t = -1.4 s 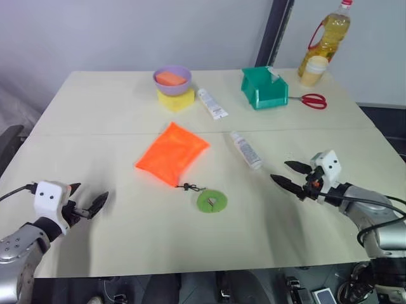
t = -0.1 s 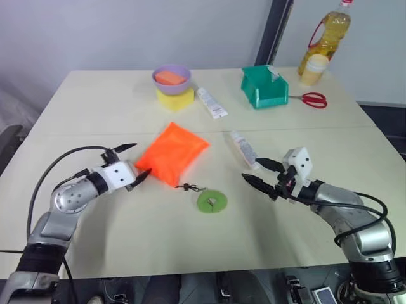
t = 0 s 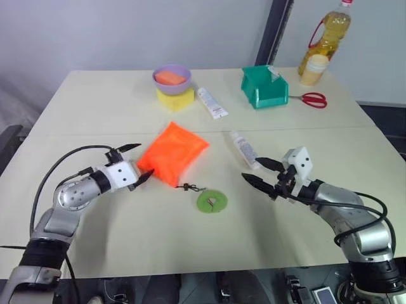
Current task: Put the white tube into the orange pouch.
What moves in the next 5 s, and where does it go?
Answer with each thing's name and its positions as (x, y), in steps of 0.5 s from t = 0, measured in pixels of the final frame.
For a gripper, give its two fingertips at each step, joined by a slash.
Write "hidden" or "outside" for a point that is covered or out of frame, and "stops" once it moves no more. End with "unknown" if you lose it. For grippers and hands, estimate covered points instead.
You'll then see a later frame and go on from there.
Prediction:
orange drawstring pouch: (172, 154) (172, 154) (172, 154) (172, 154) (173, 154) (172, 154) (174, 152) (175, 150) (182, 151) (185, 153) (187, 154)
left gripper: (141, 144)/(154, 169) (143, 145)/(153, 166) (144, 145)/(153, 162) (144, 148)/(146, 155) (134, 148)/(141, 164) (139, 146)/(148, 173) (149, 145)/(154, 164) (155, 145)/(156, 154) (171, 145)/(173, 152) (178, 146)/(181, 152) (181, 148)/(185, 154)
right gripper: (254, 160)/(241, 174) (254, 159)/(241, 174) (253, 159)/(240, 174) (253, 158)/(239, 173) (244, 160)/(230, 176) (232, 163)/(218, 180) (226, 162)/(212, 180) (223, 159)/(209, 177) (251, 145)/(231, 158) (260, 152)/(242, 159) (260, 158)/(245, 167)

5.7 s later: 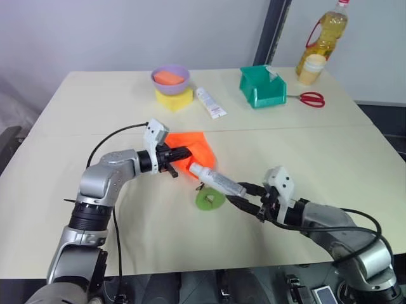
white tube: (218, 181) (216, 180) (210, 179) (206, 179) (199, 175) (192, 172) (192, 172) (192, 171) (191, 172) (189, 175) (187, 176)
round green tag: (210, 199) (210, 199) (210, 199) (210, 199) (209, 198) (208, 197) (208, 197) (209, 197) (217, 190) (231, 174) (237, 163)
left gripper: (188, 148)/(192, 154) (190, 153)/(193, 158) (191, 158)/(195, 163) (193, 163)/(196, 167) (191, 164)/(194, 167) (188, 165)/(191, 168) (185, 164)/(188, 168) (185, 164)/(189, 167) (188, 160)/(192, 168) (195, 154)/(201, 174) (202, 148)/(209, 175)
right gripper: (237, 183)/(225, 196) (233, 182)/(221, 192) (225, 181)/(214, 191) (219, 181)/(209, 189) (215, 175)/(203, 186) (210, 170)/(197, 182) (213, 180)/(202, 201) (207, 194)/(201, 211) (215, 189)/(212, 196) (229, 170)/(225, 177) (236, 157)/(230, 164)

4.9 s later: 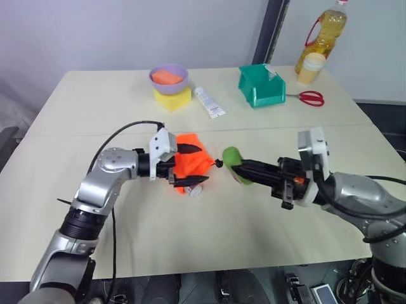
orange drawstring pouch: (189, 161) (184, 162) (193, 158) (199, 163) (202, 162) (202, 163) (200, 162) (196, 161) (194, 161) (196, 161) (198, 162)
white tube: (188, 176) (185, 175) (195, 166) (201, 172) stops
round green tag: (238, 166) (235, 149) (238, 106) (244, 132) (271, 148) hidden hidden (251, 170) (245, 170) hidden hidden
left gripper: (202, 149)/(209, 177) (198, 140)/(208, 165) (190, 133)/(202, 156) (189, 132)/(203, 155) (183, 138)/(197, 160) (183, 146)/(197, 167) (173, 153)/(187, 175) (176, 159)/(191, 181) (186, 159)/(200, 178) (192, 162)/(199, 170) (196, 164)/(199, 166)
right gripper: (237, 160)/(231, 167) (234, 144)/(228, 149) (239, 99)/(232, 102) (243, 127)/(237, 131) (261, 149)/(255, 154) (242, 157)/(235, 165) (226, 162)/(219, 170) (210, 169)/(206, 174) (200, 170)/(197, 174) (197, 164)/(194, 168) (210, 163)/(207, 165)

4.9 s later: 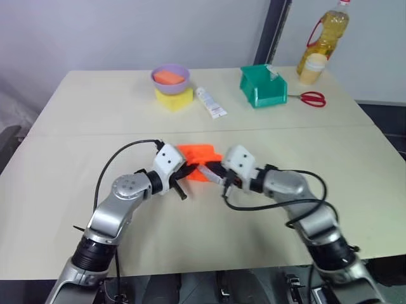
orange drawstring pouch: (198, 161) (199, 162) (197, 162) (179, 163) (170, 167) (170, 169) (173, 170) (178, 171) stops
white tube: (202, 170) (201, 171) (197, 171) (181, 170) (172, 172) (170, 174) (170, 175) (173, 176) stops
round green tag: hidden hidden (241, 173) (237, 175) (236, 176) (235, 177) (235, 178) (245, 174) (255, 158) (257, 151) (253, 153)
left gripper: (196, 163)/(199, 165) (197, 165)/(199, 167) (197, 167)/(200, 169) (196, 172)/(198, 175) (185, 179)/(187, 181) (176, 177)/(180, 181) (170, 161)/(180, 173) (179, 152)/(189, 166) (197, 151)/(207, 168) (211, 153)/(220, 175) (220, 156)/(229, 180)
right gripper: (208, 161)/(205, 164) (216, 167)/(213, 171) (220, 173)/(217, 177) (206, 174)/(203, 176) (209, 179)/(206, 181) (222, 180)/(217, 186) (232, 178)/(223, 191) (246, 176)/(239, 182) (257, 161)/(251, 167) (259, 156)/(252, 161) (256, 158)/(249, 163)

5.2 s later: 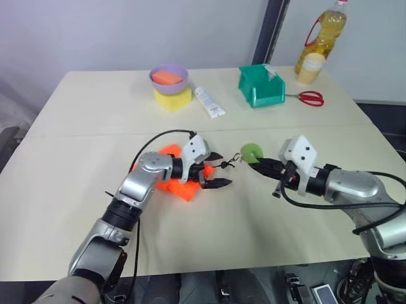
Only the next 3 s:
orange drawstring pouch: (178, 173) (178, 173) (178, 173) (177, 173) (172, 173) (166, 173) (164, 172)
round green tag: (252, 153) (251, 156) (251, 157) (252, 157) (258, 154) (255, 162) (247, 185)
left gripper: (223, 158)/(233, 181) (223, 159)/(231, 180) (223, 161)/(230, 179) (221, 167)/(224, 175) (207, 173)/(208, 178) (190, 179)/(193, 191) (148, 171)/(160, 184)
right gripper: (254, 158)/(248, 164) (254, 161)/(248, 166) (253, 161)/(248, 167) (255, 161)/(249, 166) (262, 157)/(257, 162) (258, 159)/(252, 167) (269, 160)/(257, 175)

